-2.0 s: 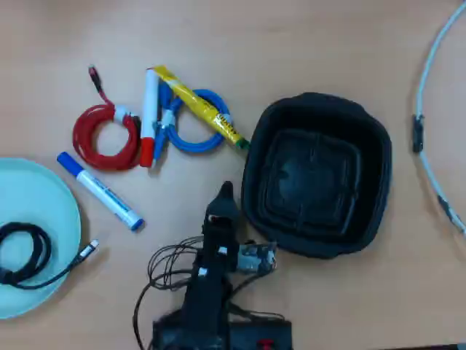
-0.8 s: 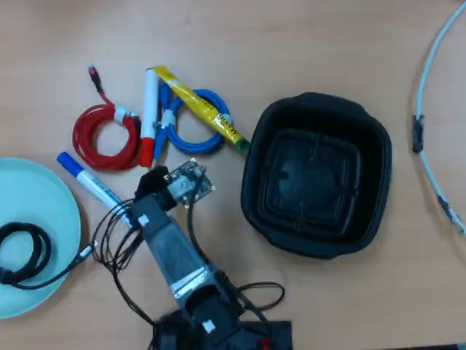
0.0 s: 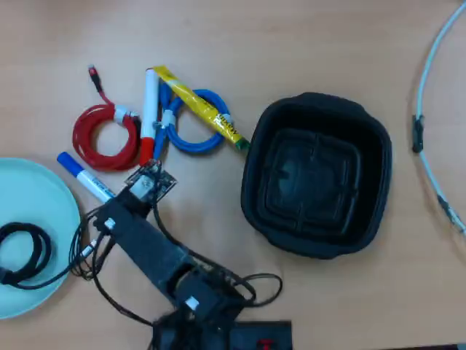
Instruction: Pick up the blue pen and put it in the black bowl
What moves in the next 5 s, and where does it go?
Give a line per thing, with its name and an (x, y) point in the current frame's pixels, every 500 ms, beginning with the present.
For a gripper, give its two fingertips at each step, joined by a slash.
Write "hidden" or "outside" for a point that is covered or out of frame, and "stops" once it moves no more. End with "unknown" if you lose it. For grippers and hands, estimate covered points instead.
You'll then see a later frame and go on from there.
blue-capped marker pen: (101, 192) (101, 192) (101, 192) (101, 192) (101, 192) (96, 196) (94, 197) (137, 202) (175, 214) (171, 216) (157, 201)
black robot gripper: (121, 201)/(134, 190) (95, 203)/(113, 187) (84, 201)/(103, 183) (82, 198)/(101, 180) (82, 197)/(99, 180) (85, 196)/(96, 185) (85, 197)/(95, 186) (127, 206)/(136, 193) (165, 216)/(173, 203) (161, 221)/(167, 207) (150, 208)/(151, 193)

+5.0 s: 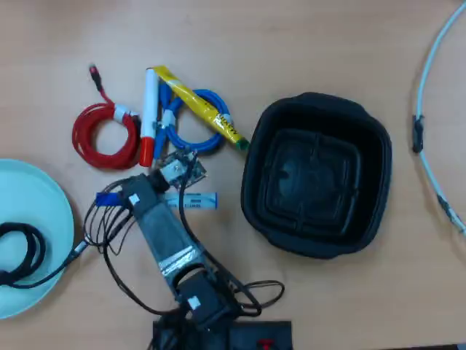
blue-capped marker pen: (157, 200) (178, 183) (208, 176) (243, 182) (282, 194) (300, 191) (306, 190) (312, 189) (305, 193) stops
black robot gripper: (149, 207)/(150, 192) (172, 191)/(171, 176) (201, 184)/(200, 169) (234, 189)/(236, 174) (271, 198)/(277, 184) (290, 194)/(297, 181) (292, 196)/(304, 180) (285, 192)/(306, 174) (267, 170)/(286, 161) (234, 170)/(245, 167) (220, 177)/(226, 177)

